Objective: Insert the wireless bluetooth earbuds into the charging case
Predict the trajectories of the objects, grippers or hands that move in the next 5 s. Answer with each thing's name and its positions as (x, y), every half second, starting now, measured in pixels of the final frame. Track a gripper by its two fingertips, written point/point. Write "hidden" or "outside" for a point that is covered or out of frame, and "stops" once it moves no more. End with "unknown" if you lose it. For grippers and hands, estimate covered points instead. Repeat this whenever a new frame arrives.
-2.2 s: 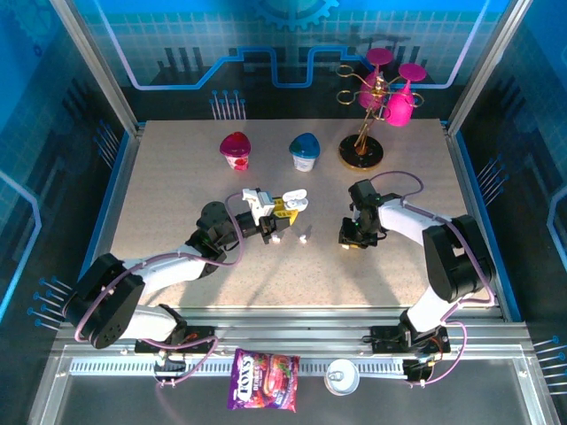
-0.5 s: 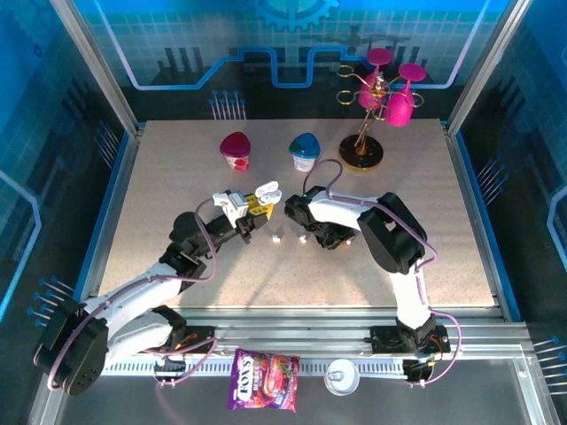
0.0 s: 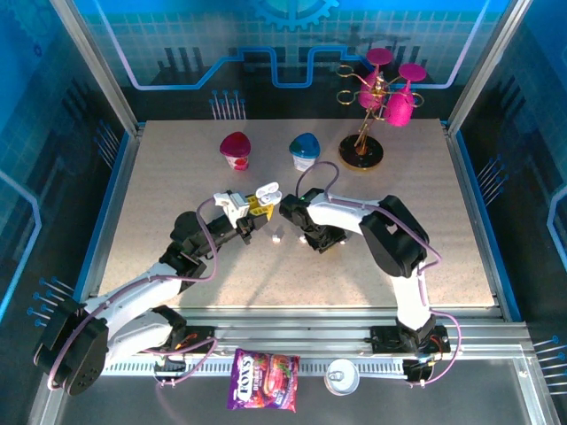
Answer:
white charging case: (268, 194) (271, 196) (271, 197) (271, 197) (272, 197) (272, 197) (273, 197) (273, 197) (276, 199) (280, 206) (284, 211)
robot's left gripper: (268, 199)/(272, 203) (271, 201)/(274, 206) (271, 202)/(274, 206) (272, 201)/(275, 206) (272, 202)/(275, 206) (272, 202)/(275, 206) (273, 202)/(275, 206) (273, 202)/(276, 206) (275, 205)/(278, 209) (279, 211)/(281, 215) (283, 217)/(285, 221)
robot's right gripper: (331, 246)/(340, 240) (327, 233)/(346, 231) (320, 238)/(338, 237) (316, 251)/(333, 248) (328, 253)/(346, 250) (346, 240)/(357, 245) (340, 239)/(346, 243) (341, 242)/(345, 244) (341, 238)/(345, 239) (328, 215)/(332, 213) (303, 205)/(307, 202)

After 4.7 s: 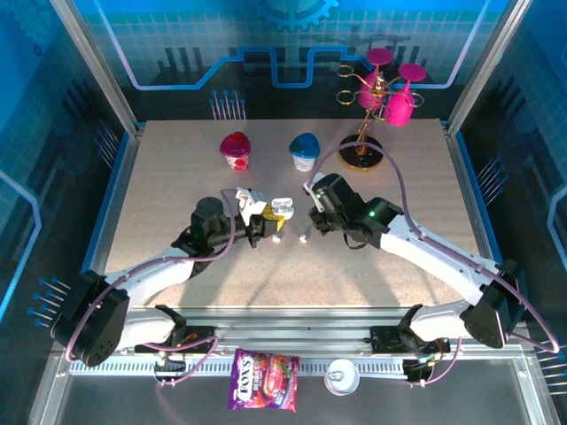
robot's right gripper: (318, 211)/(321, 209) (299, 206)/(302, 202) (298, 208)/(301, 205) (297, 211)/(300, 207) (294, 214)/(298, 209) (290, 217)/(298, 207) (304, 206)/(321, 191) (303, 201)/(320, 193) (298, 208)/(314, 200) stops

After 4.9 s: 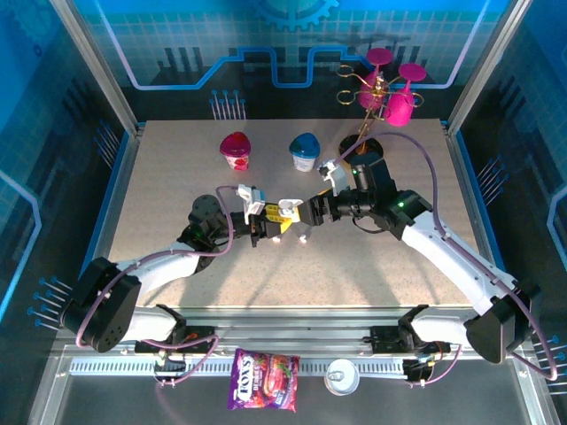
robot's right gripper: (298, 210)/(316, 200) (302, 215)/(321, 204) (306, 211)/(326, 201) (303, 205)/(315, 198) (294, 210)/(300, 207) (291, 214)/(296, 211) (294, 210)/(303, 203) (297, 210)/(315, 200) (302, 209)/(319, 202) (307, 204)/(324, 197) (299, 190)/(314, 188)

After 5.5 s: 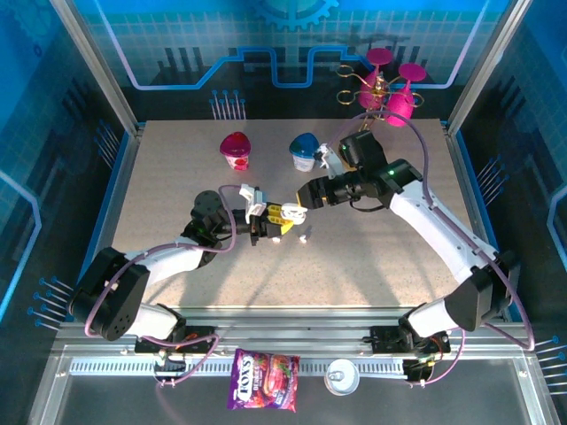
white charging case: (294, 213) (294, 217) (294, 219) (301, 214) (320, 201) (337, 204) (346, 208) hidden hidden hidden hidden
robot's left gripper: (292, 216)/(293, 220) (293, 215)/(293, 219) (293, 221)/(292, 225) (293, 221)/(292, 225) (289, 202)/(293, 230) (283, 210)/(296, 239) (278, 212)/(292, 240) (238, 200)/(263, 217) (209, 217)/(235, 227) (214, 223)/(228, 228) (217, 224)/(227, 228)
robot's right gripper: (299, 200)/(314, 196) (305, 218)/(315, 206) (299, 225)/(304, 210) (298, 225)/(300, 218) (318, 204)/(322, 201) (343, 206)/(346, 208) (347, 207)/(357, 214) (338, 196)/(360, 197) (304, 209)/(326, 199) stops

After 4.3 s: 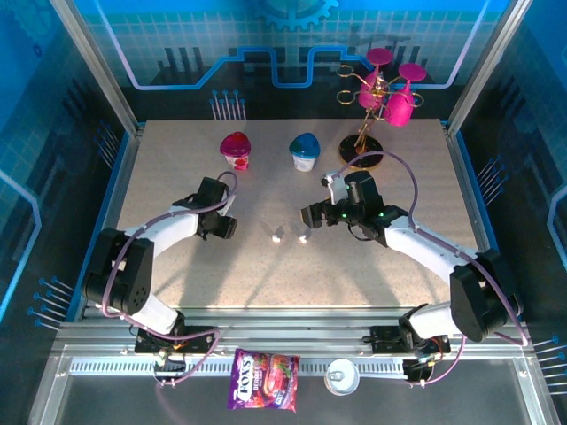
white charging case: hidden hidden (252, 206) (276, 213) (294, 218) (299, 214) (303, 206) (307, 205) (310, 206) (309, 208) (307, 210)
robot's left gripper: (211, 221)/(229, 228) (216, 225)/(227, 229) (224, 214)/(233, 218) (272, 216)/(278, 224) (289, 217)/(293, 228) (289, 213)/(296, 231) (291, 199)/(303, 227) (295, 198)/(306, 230) (303, 203)/(312, 234) (305, 204)/(311, 225) (306, 207)/(311, 223)
robot's right gripper: (304, 211)/(326, 201) (305, 211)/(327, 201) (311, 207)/(333, 198) (304, 210)/(319, 213) (297, 217)/(303, 222) (298, 216)/(301, 219) (306, 204)/(306, 207) (310, 203)/(310, 206) (313, 203)/(313, 206) (314, 206)/(313, 209) (311, 207)/(310, 211)

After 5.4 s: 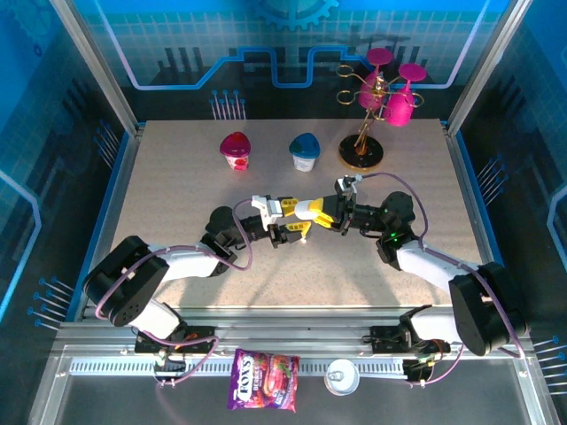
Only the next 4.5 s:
robot's right gripper: (310, 207)/(309, 211) (310, 208)/(309, 212) (310, 208)/(309, 212) (310, 208)/(309, 212) (309, 207)/(308, 211) (310, 207)/(308, 211) (310, 208)/(308, 212) (310, 208)/(308, 213) (317, 197)/(313, 209) (323, 199)/(326, 197)

